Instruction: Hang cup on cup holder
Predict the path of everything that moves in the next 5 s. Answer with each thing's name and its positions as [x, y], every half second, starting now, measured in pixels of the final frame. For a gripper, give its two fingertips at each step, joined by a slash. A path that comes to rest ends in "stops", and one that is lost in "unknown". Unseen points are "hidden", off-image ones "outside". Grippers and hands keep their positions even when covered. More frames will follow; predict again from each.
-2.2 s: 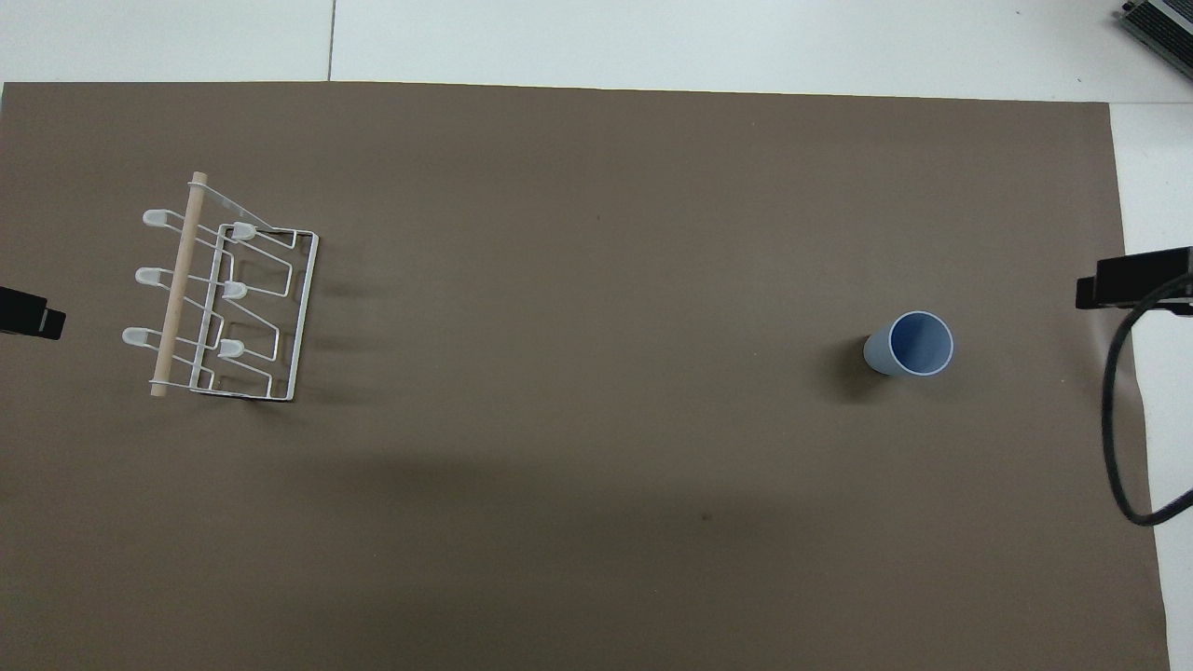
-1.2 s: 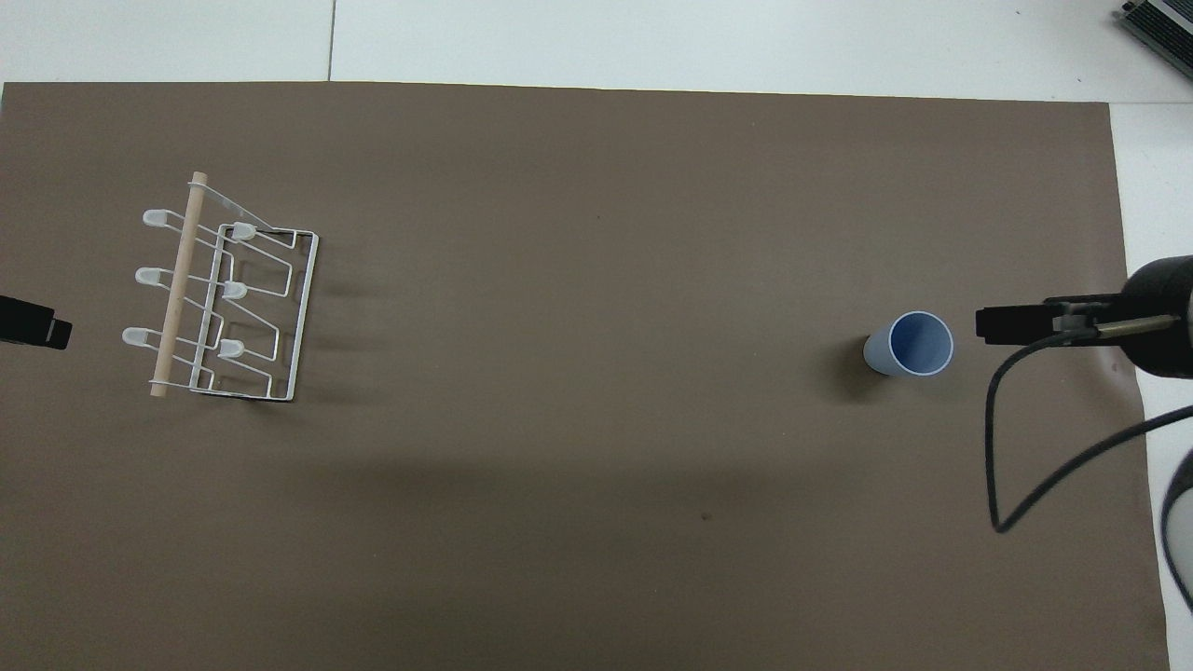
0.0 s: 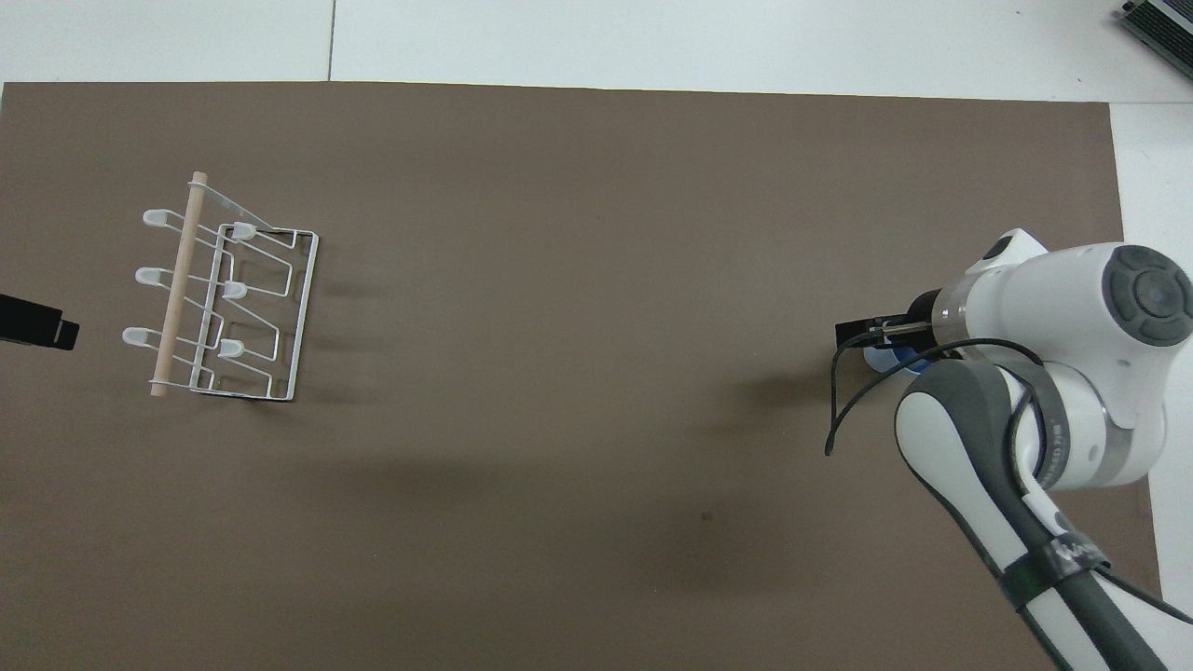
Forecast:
light blue cup: [908, 345] [908, 345] [908, 345] [902, 335] [844, 296] [677, 261] [457, 289] [335, 343] [308, 366] [299, 380] [295, 384]
robot's left gripper: [55, 335]/outside [55, 335]/outside [55, 335]/outside [65, 336]/outside [65, 336]/outside [64, 337]/outside [58, 340]/outside [72, 367]/outside [102, 388]/[82, 286] [192, 403]/[196, 292] [292, 433]/[299, 324]
robot's right gripper: [908, 333]/[840, 338] [900, 346]/[834, 352] [902, 341]/[859, 345] [881, 342]/[877, 342] [840, 292]/[835, 293] [652, 271]/[647, 272] [431, 287]/[426, 287] [280, 356]/[273, 356] [278, 359]/[270, 359] [257, 385]/[250, 385] [265, 381]/[258, 380]

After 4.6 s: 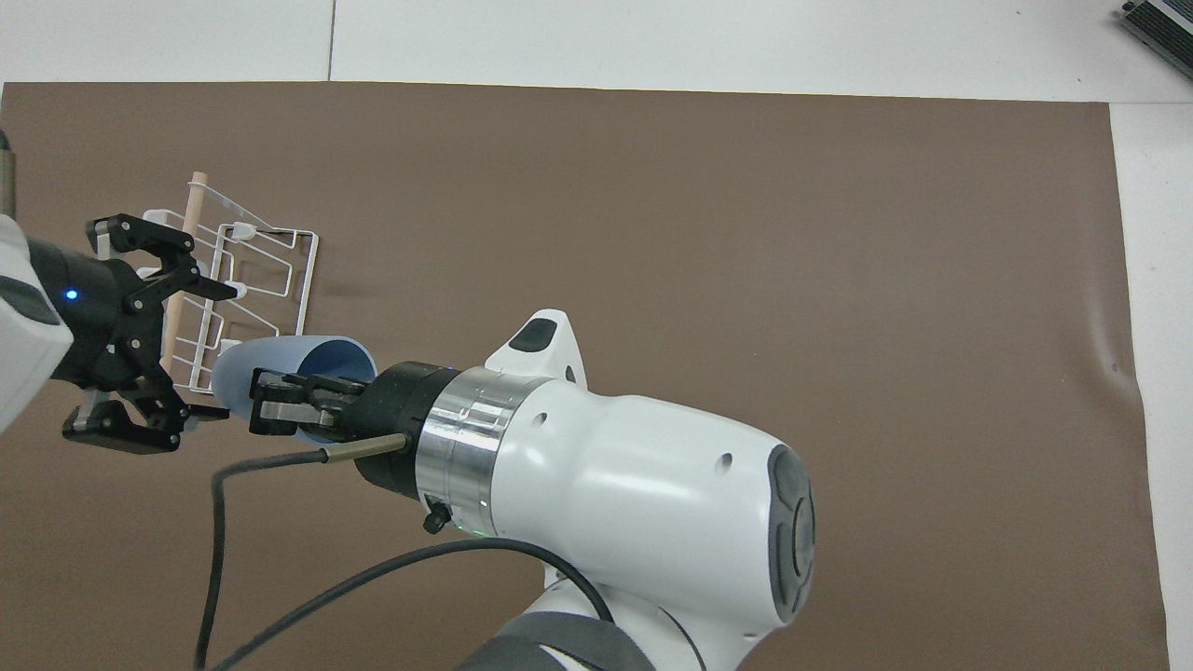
light blue cup: [295, 386] [295, 384] [295, 386] [285, 389] [285, 390] [281, 389] [276, 388] [253, 385] [206, 370] [147, 326] [146, 242]
robot's left gripper: [214, 409]/[220, 298] [296, 437]/[303, 327] [296, 438]/[303, 328] [282, 444]/[288, 332] [282, 436]/[287, 343] [281, 436]/[286, 343] [271, 436]/[275, 343] [243, 433]/[246, 341] [180, 418]/[172, 329] [92, 376]/[93, 284] [57, 268]/[86, 181]
robot's right gripper: [262, 384]/[255, 384] [264, 382]/[257, 381] [262, 383]/[255, 383] [253, 386]/[245, 386] [252, 386]/[245, 386] [252, 386]/[244, 386] [298, 380]/[217, 376] [322, 362]/[228, 360] [475, 255]/[413, 284] [776, 239]/[724, 269] [947, 296]/[889, 306]

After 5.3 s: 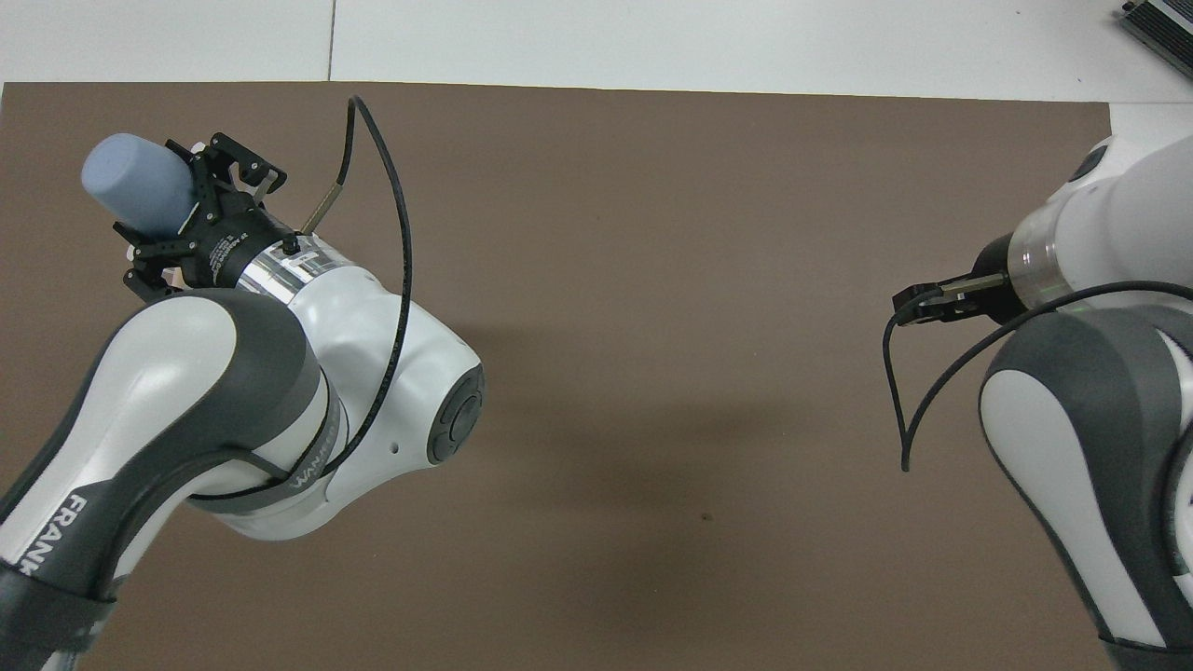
light blue cup: [145, 186] [123, 203] [176, 211] [196, 206] [214, 213] [265, 242] [265, 242] hidden [265, 242] stops
robot's left gripper: [116, 222]/[161, 149] [102, 234]/[141, 169] [154, 237]/[191, 179] [176, 228]/[214, 173] [173, 225]/[212, 170] [172, 232]/[218, 167] [169, 234]/[198, 157] [174, 293]/[133, 207] [182, 349]/[106, 292] [193, 356]/[99, 332] [150, 335]/[43, 320]
robot's right gripper: [963, 305]/[902, 314] [1014, 308]/[924, 316] [1027, 307]/[937, 314] stops

